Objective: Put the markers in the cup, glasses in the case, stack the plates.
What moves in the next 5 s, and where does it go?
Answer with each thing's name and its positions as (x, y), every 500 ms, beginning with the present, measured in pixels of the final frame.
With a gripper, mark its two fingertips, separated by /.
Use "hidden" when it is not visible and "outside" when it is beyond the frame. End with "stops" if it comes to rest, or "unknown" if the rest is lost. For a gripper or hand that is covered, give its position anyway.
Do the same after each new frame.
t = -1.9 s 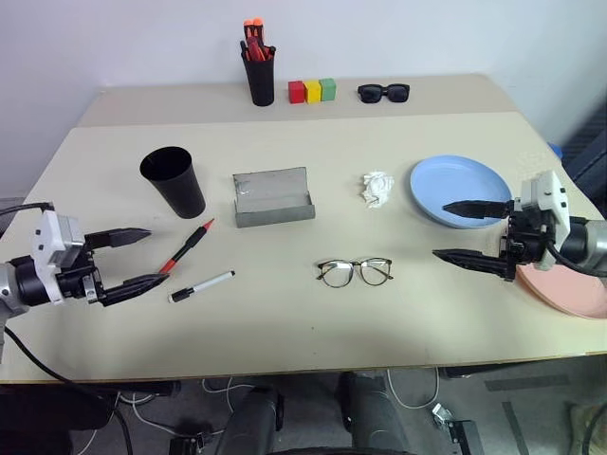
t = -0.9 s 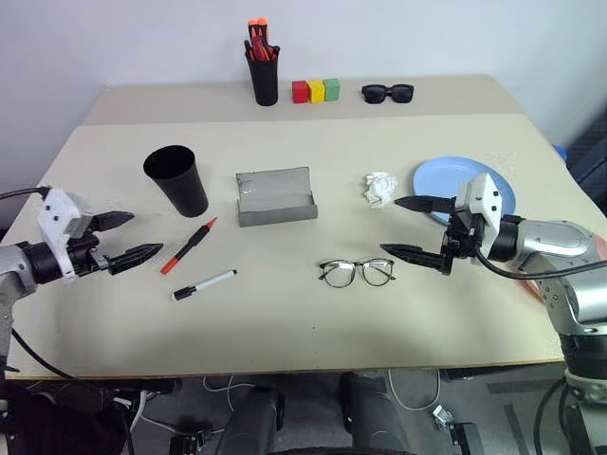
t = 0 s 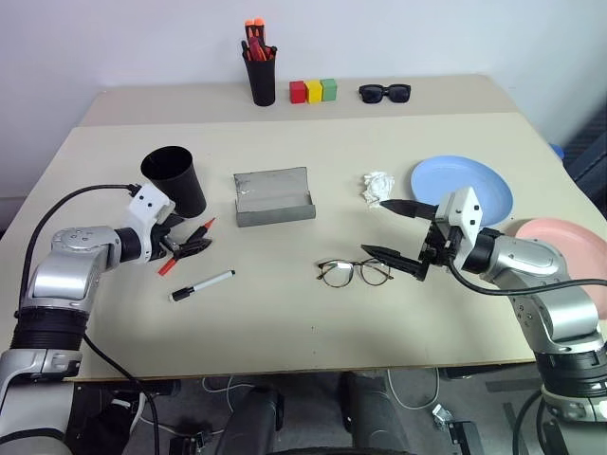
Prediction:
red and black marker: (187, 246) (188, 246) (191, 231) (196, 152) (139, 232) (111, 281) (115, 276) (121, 271) (116, 282) (178, 231) (183, 103)
left gripper: (185, 219)/(211, 241) (197, 232)/(206, 240) (208, 217)/(209, 224) (203, 138)/(209, 147) (150, 217)/(157, 224) (123, 265)/(136, 275) (121, 259)/(147, 279) (133, 257)/(158, 281) (139, 264)/(149, 274) (191, 210)/(194, 218) (181, 76)/(188, 82)
right gripper: (379, 203)/(360, 246) (380, 204)/(360, 248) (379, 199)/(359, 242) (375, 198)/(356, 242) (377, 206)/(359, 249) (371, 219)/(358, 267) (366, 230)/(358, 281) (363, 231)/(354, 282) (364, 227)/(354, 277) (367, 224)/(356, 274) (367, 218)/(356, 266)

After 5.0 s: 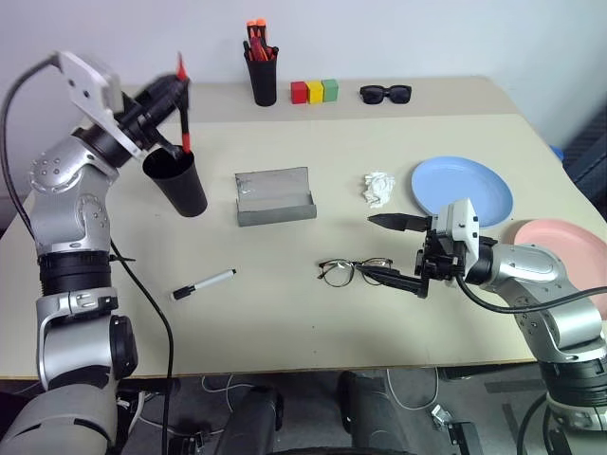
red and black marker: (183, 103) (147, 105) (158, 136) (165, 167) (168, 173) (169, 173) hidden hidden (169, 173) stops
white marker with black cap: (202, 285) (202, 285) (202, 285) (202, 285) (202, 285) (202, 285) (208, 222) (217, 116) (162, 92) (152, 128) (220, 186)
left gripper: (181, 76)/(188, 82) (136, 80)/(145, 82) (147, 112)/(156, 113) (162, 123)/(194, 138) (186, 238)/(210, 265) (190, 277)/(205, 310) (200, 230)/(208, 246) (212, 132)/(218, 140) (163, 110)/(171, 112) (132, 125)/(166, 128) (128, 127)/(175, 135)
right gripper: (367, 218)/(356, 266) (376, 191)/(360, 237) (378, 177)/(362, 221) (376, 180)/(360, 222) (375, 188)/(359, 230) (375, 193)/(358, 235) (376, 192)/(358, 235) stops

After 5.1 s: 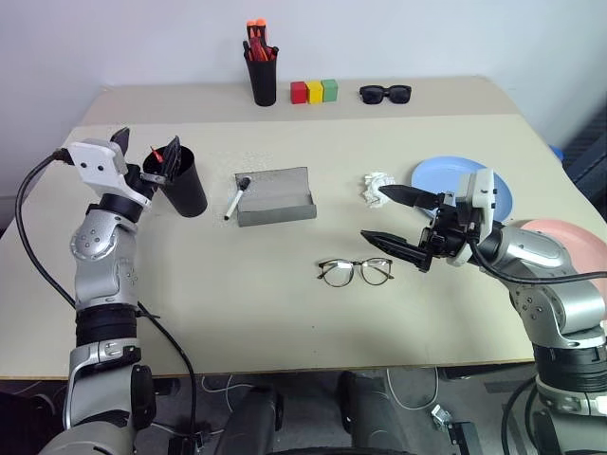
white marker with black cap: (237, 198) (247, 203) (246, 203) (246, 203) (246, 205) (246, 206) (248, 207) (248, 208) (249, 197) (243, 143) (208, 140)
left gripper: (128, 127)/(177, 136) (179, 138)/(223, 155) (242, 171)/(278, 186) (252, 181)/(279, 190) (254, 192)/(271, 198) (263, 193)/(269, 201) (259, 192)/(275, 205) (265, 196)/(272, 206) (261, 186)/(267, 194) (256, 129)/(264, 136) (214, 125)/(225, 128)

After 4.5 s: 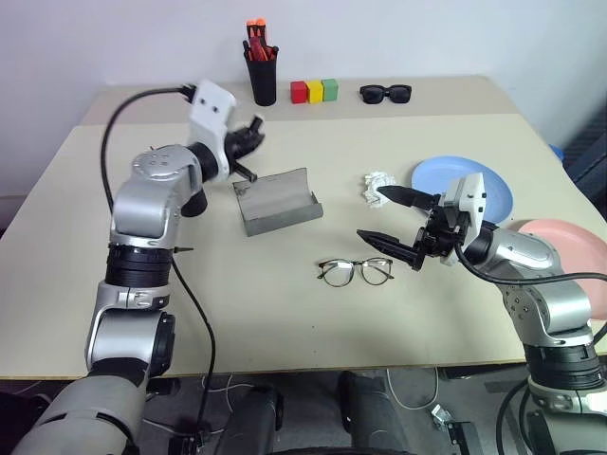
white marker with black cap: (243, 143) (208, 140) (172, 138) (147, 137) (149, 102) (159, 119) hidden hidden (190, 185) stops
gray glasses case: (278, 202) (278, 202) (278, 202) (278, 202) (278, 202) (278, 202) (278, 202) (278, 202) (278, 202) (279, 209) (263, 229)
left gripper: (256, 129)/(264, 136) (214, 125)/(225, 128) (173, 121)/(186, 121) (141, 119)/(159, 117) (143, 82)/(160, 81) (154, 100)/(171, 98) (143, 90)/(193, 104) (227, 142)/(257, 170) (282, 191)/(305, 213) (301, 213)/(304, 218) (280, 239)/(284, 245)
right gripper: (377, 189)/(357, 231) (376, 188)/(357, 230) (375, 187)/(357, 229) (375, 188)/(357, 228) (377, 192)/(358, 233) (377, 192)/(359, 234) (378, 193)/(360, 234) (380, 191)/(361, 231) (392, 214)/(374, 256) (395, 210)/(375, 253) (388, 210)/(370, 253)

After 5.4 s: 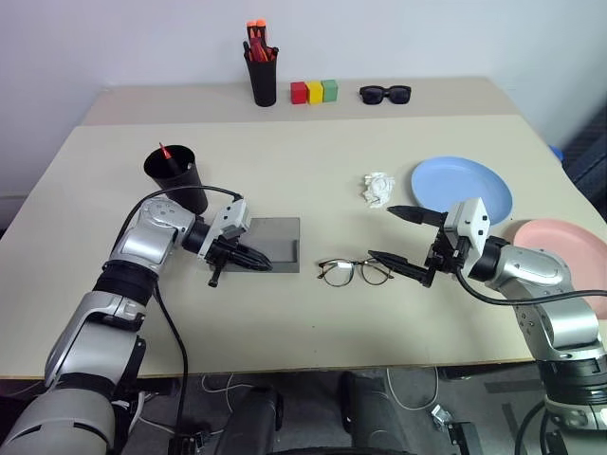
red and black marker: (175, 171) (175, 171) (175, 171) (175, 171) (175, 171) (175, 171) (175, 171) (172, 171) (172, 171) (162, 173) (162, 173)
white marker with black cap: (190, 185) (190, 185) (190, 185) (190, 185) (190, 185) (190, 185) (190, 185) (186, 185) (186, 185) (177, 188) (177, 188)
clear-lens eyeglasses: (356, 272) (356, 272) (356, 272) (356, 272) (359, 268) (361, 265) (352, 241) (265, 189) (248, 217) (262, 241) (259, 249)
left gripper: (268, 261)/(272, 267) (285, 234)/(284, 271) (261, 235)/(266, 277) (238, 235)/(249, 282) (236, 231)/(249, 279) (236, 228)/(250, 275) (233, 227)/(249, 273) (175, 221)/(195, 263) (175, 222)/(198, 263) (178, 215)/(200, 254) (181, 216)/(203, 255)
right gripper: (387, 209)/(368, 251) (380, 213)/(364, 258) (373, 228)/(363, 265) (365, 243)/(362, 272) (363, 250)/(363, 269) (361, 252)/(361, 259) (355, 228)/(354, 233) (271, 177)/(270, 182) (250, 210)/(249, 215) (265, 230)/(264, 235) (261, 236)/(257, 246)

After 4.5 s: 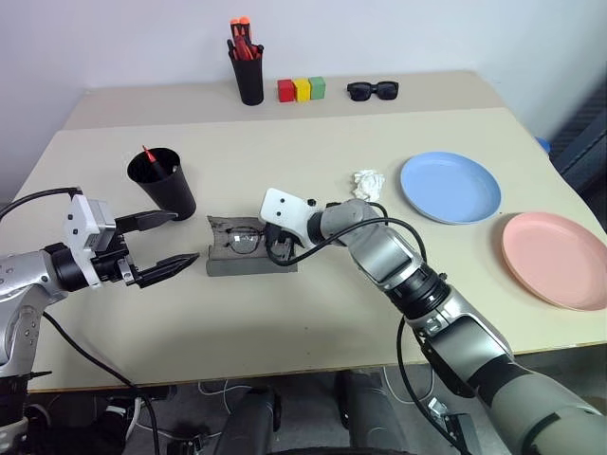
gray glasses case: (251, 246) (251, 247) (250, 249) (251, 251) (248, 251) (255, 250) (257, 249) (258, 251) (254, 266) (252, 279) (252, 282)
clear-lens eyeglasses: (262, 241) (259, 249) (255, 258) (254, 262) (252, 262) (257, 260) (259, 260) (260, 261) (256, 271) hidden hidden
left gripper: (178, 215)/(200, 254) (181, 216)/(203, 255) (184, 217)/(205, 255) (189, 214)/(211, 253) (206, 200)/(228, 239) (229, 191)/(235, 202) (248, 181)/(250, 185) (254, 203)/(256, 207) (253, 228)/(256, 232) (249, 253)/(251, 257) (257, 192)/(268, 220)
right gripper: (265, 230)/(264, 235) (261, 236)/(257, 246) (257, 241)/(250, 257) (260, 222)/(245, 243) (307, 184)/(288, 213) (324, 195)/(319, 205) (330, 192)/(316, 224) (323, 191)/(306, 231) (321, 187)/(302, 227) (324, 184)/(303, 224) (415, 173)/(382, 204)

